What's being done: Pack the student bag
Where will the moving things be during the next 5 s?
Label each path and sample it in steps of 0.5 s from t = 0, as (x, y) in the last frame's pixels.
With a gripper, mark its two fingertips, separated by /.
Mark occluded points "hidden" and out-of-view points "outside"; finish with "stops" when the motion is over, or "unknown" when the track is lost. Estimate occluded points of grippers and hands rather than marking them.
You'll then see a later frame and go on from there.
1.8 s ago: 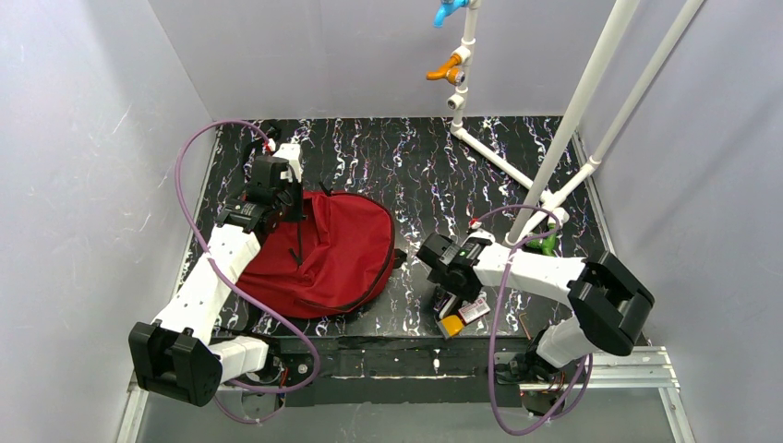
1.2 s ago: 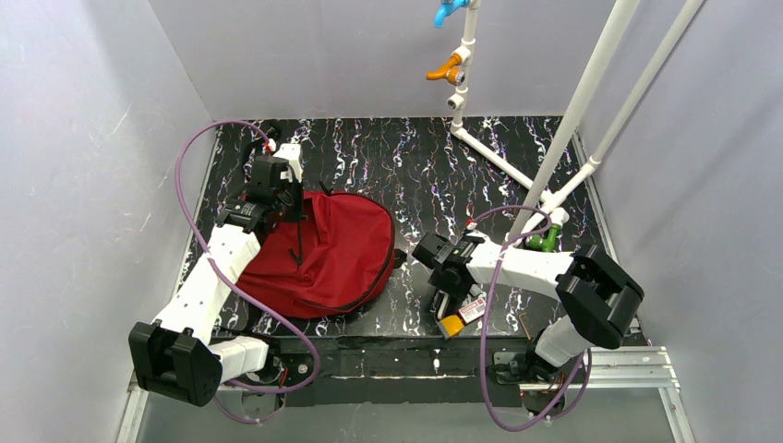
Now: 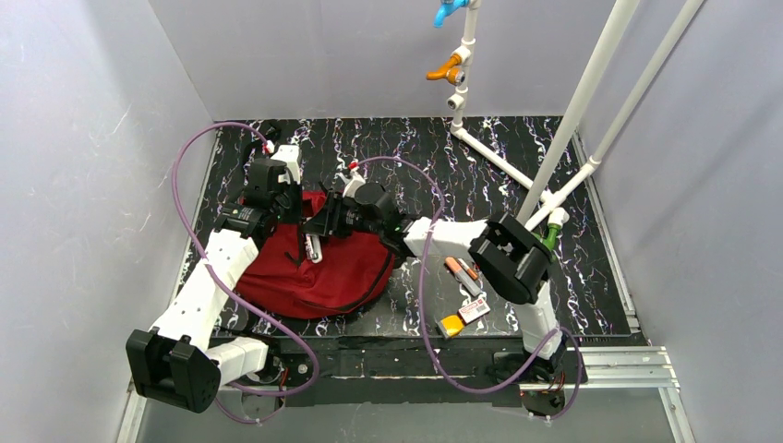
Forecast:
yellow and gray block: (450, 326) (450, 326) (450, 326) (450, 326) (450, 326) (450, 326) (450, 326) (450, 326) hidden (296, 242) (308, 246)
right gripper: (306, 230)/(314, 234) (300, 225)/(309, 230) (303, 228)/(314, 233) (363, 233)/(376, 238) (421, 282)/(439, 282) (435, 325)/(456, 314) (434, 335)/(455, 322) (439, 333)/(455, 323) (381, 303)/(397, 296) (311, 265)/(324, 258) (303, 256)/(312, 248)

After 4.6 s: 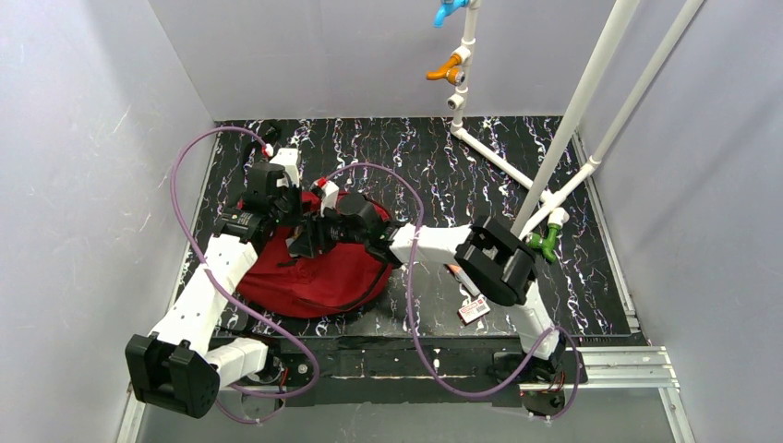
yellow and gray block: (296, 242) (313, 247) hidden (300, 244) hidden hidden hidden hidden hidden hidden hidden
right gripper: (291, 255)/(302, 247) (308, 257)/(316, 248) (298, 249)/(305, 242) (302, 243)/(315, 243) (298, 253)/(307, 248) (305, 242)/(317, 239) (306, 241)/(320, 242) (312, 250)/(325, 249) (387, 252)/(404, 254) (455, 290)/(476, 304) (467, 298)/(483, 315)

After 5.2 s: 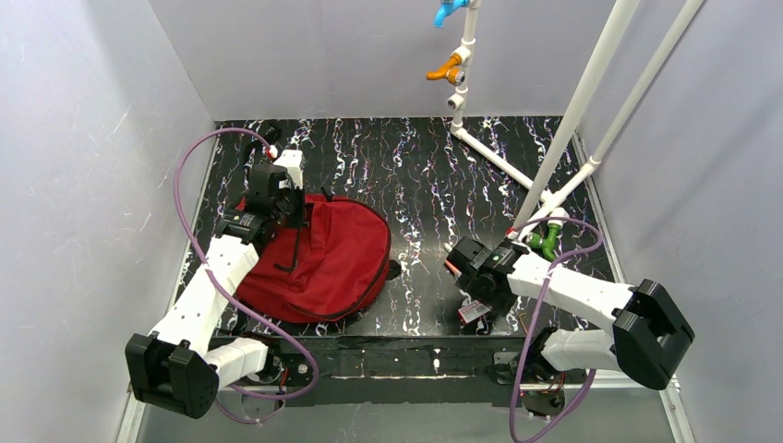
small white and red box: (473, 311) (473, 311) (473, 311) (469, 310) (456, 298) (373, 255) (311, 243) (302, 240) (303, 239) hidden hidden
right gripper: (471, 301)/(486, 318) (467, 302)/(482, 323) (468, 303)/(480, 322) (467, 302)/(476, 317) (455, 289)/(466, 300) (371, 245)/(381, 253) (308, 233)/(317, 240) (301, 232)/(310, 238) (302, 232)/(313, 239) (301, 239)/(313, 245) (339, 250)/(351, 250)

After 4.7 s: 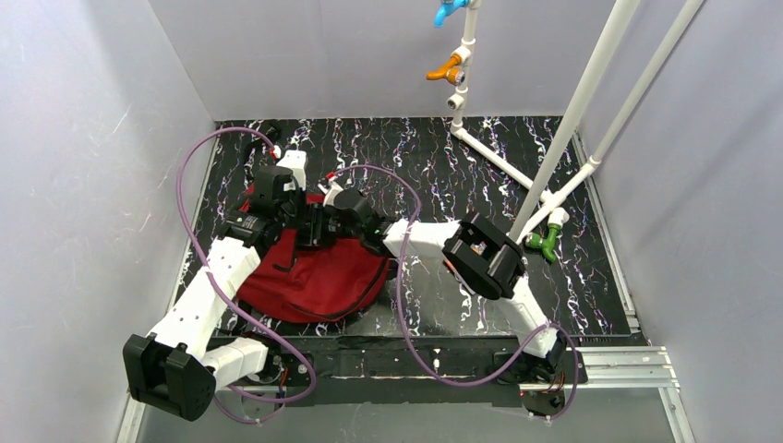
gray highlighter with orange cap: (462, 277) (462, 277) (462, 277) (460, 277) (450, 275) (405, 263) (325, 246) (299, 237) stops
right gripper: (297, 241)/(307, 245) (380, 259)/(395, 256) (440, 273)/(457, 265) (450, 279)/(465, 271) (444, 280)/(457, 274) (402, 267)/(414, 261) (323, 250)/(331, 244) (298, 237)/(306, 235) stops

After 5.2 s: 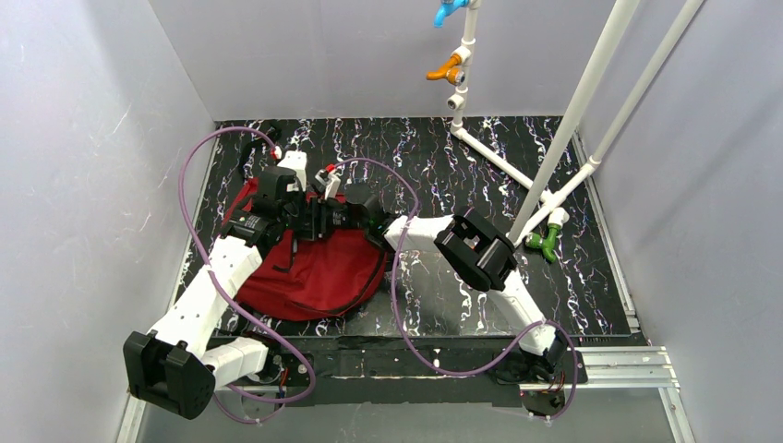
white pen with orange cap: hidden (460, 262) (460, 262) (460, 262) (460, 262) (445, 257) (342, 258) (298, 235) hidden hidden hidden
right gripper: (297, 234)/(307, 237) (305, 235)/(320, 239) (361, 238)/(375, 238) (429, 250)/(443, 245) (454, 262)/(464, 257) (443, 258)/(450, 255) (341, 260)/(347, 255) (298, 237)/(304, 234) (296, 227)/(305, 227) (316, 229)/(328, 231) (371, 232)/(385, 233)

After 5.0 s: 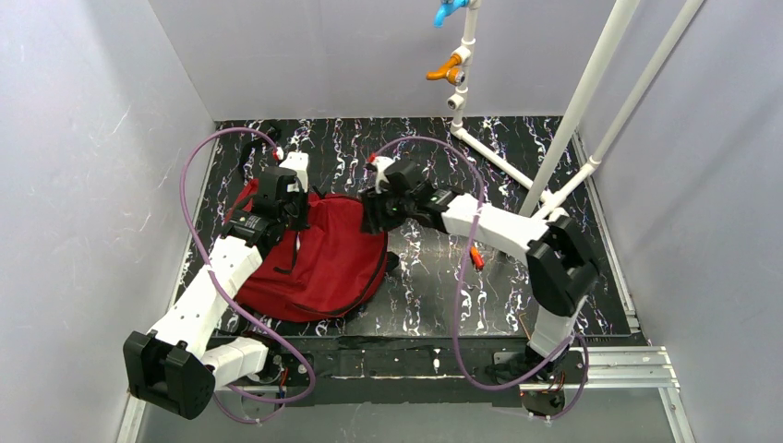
small red-orange marker: (476, 258) (476, 258) (476, 258) (459, 258) (366, 251) hidden hidden hidden hidden hidden hidden
right gripper: (363, 230)/(377, 231) (444, 253)/(461, 247) (467, 261)/(481, 255) (455, 261)/(465, 257) (363, 255)/(372, 250) (308, 243)/(316, 239) (298, 237)/(307, 235) (333, 234)/(345, 232) (368, 230)/(382, 230) (373, 236)/(387, 237) (376, 242)/(391, 244)

